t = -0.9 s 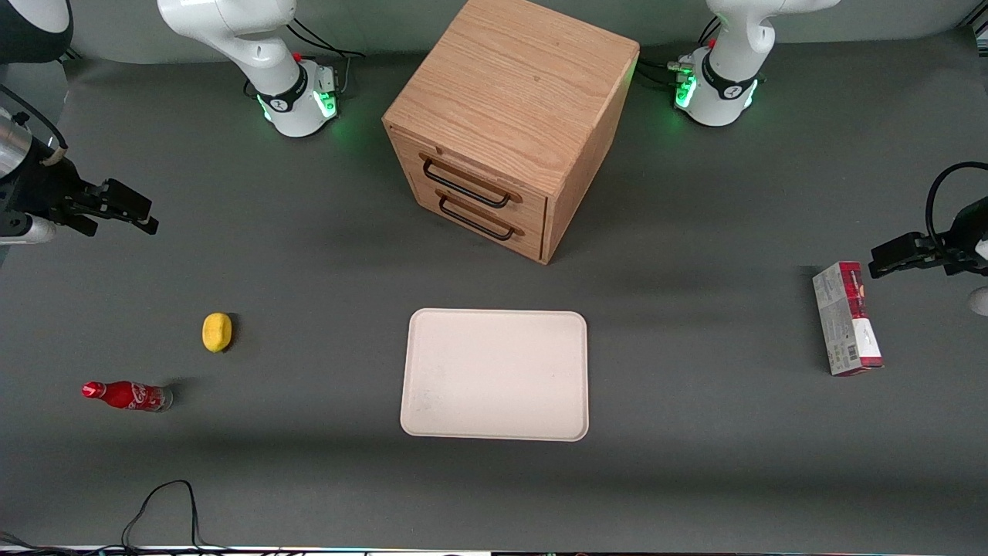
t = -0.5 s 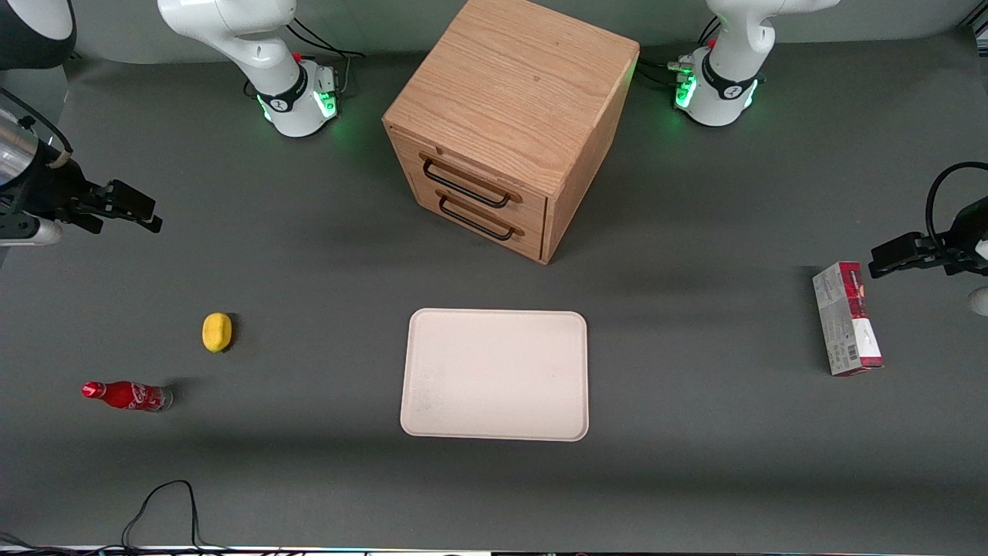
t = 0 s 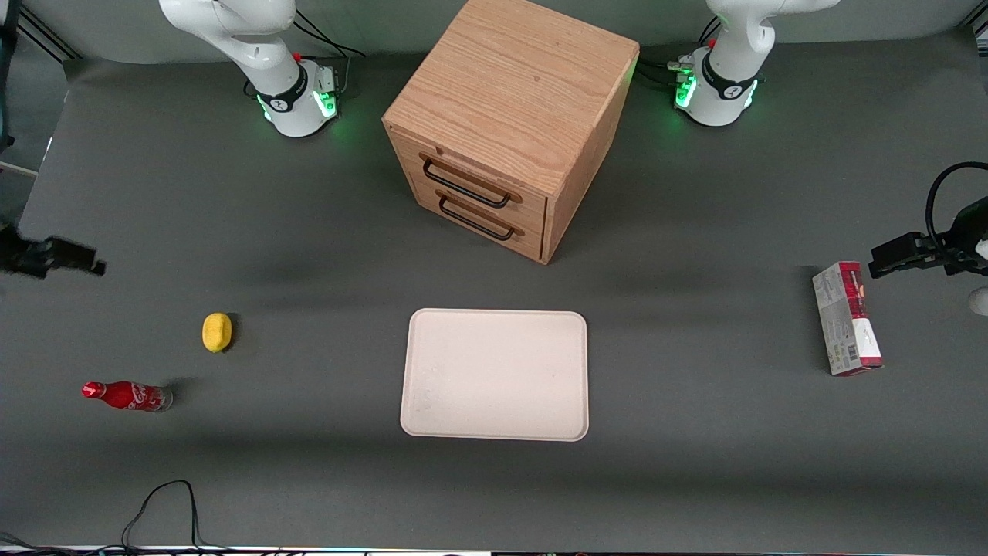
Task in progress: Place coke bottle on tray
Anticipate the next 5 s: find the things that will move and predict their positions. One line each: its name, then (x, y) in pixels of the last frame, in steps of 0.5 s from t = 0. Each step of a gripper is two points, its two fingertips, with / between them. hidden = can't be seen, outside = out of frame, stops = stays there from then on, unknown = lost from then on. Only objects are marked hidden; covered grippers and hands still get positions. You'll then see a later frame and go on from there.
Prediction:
red coke bottle: (130, 397) (130, 397) (130, 397) (130, 397) (130, 397) (130, 397) (135, 388) (174, 331) (334, 347) (394, 384) (415, 397)
gripper: (51, 273)/(104, 270) (61, 358)/(109, 355) (63, 393)/(111, 390) (87, 403)/(132, 398) (82, 399)/(124, 393) (100, 399)/(116, 397) (101, 393)/(119, 393) (130, 325)/(151, 328) (311, 345)/(331, 348) (382, 384)/(400, 387) (397, 395)/(415, 398)

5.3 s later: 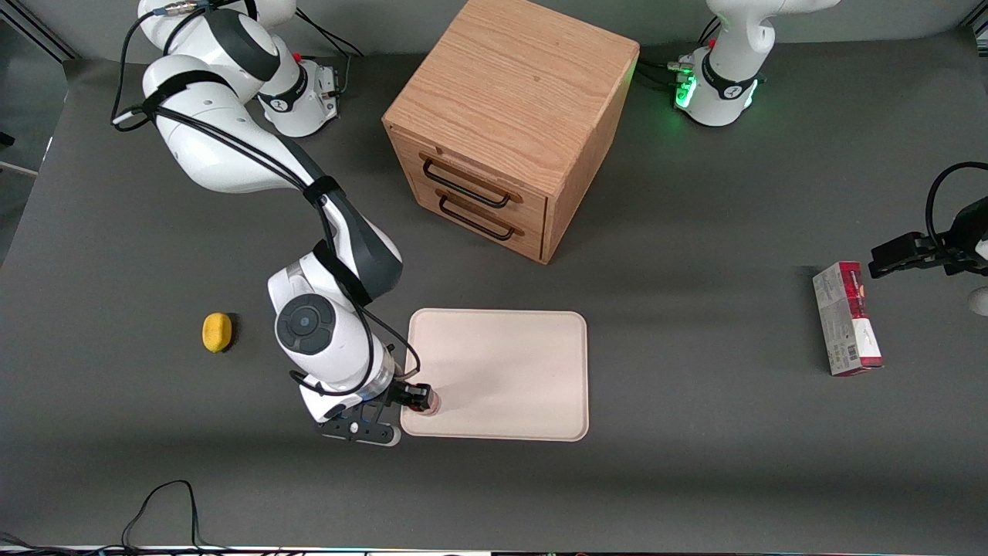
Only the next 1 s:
gripper: (392, 402)/(421, 406) (339, 390)/(388, 397) (165, 312)/(217, 314)

